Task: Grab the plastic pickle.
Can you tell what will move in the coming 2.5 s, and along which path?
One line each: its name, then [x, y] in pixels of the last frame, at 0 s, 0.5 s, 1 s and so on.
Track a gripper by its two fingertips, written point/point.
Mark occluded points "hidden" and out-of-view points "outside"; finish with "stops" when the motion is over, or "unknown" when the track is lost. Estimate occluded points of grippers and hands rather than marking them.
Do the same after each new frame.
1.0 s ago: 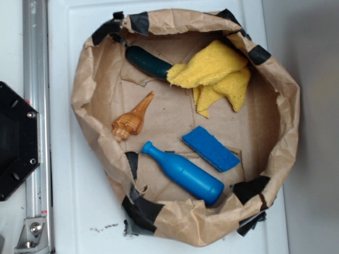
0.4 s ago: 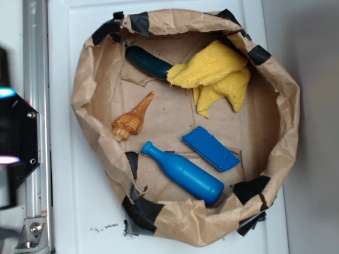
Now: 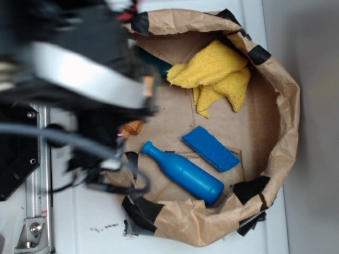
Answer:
orange conch shell: [131, 120] [131, 120] [136, 124] [138, 127] stops
black robot gripper: [103, 130]/[114, 87] [134, 108]/[151, 70] [138, 105]/[156, 66] [140, 84]/[157, 51] [145, 73]/[155, 56] [142, 79]/[151, 61]

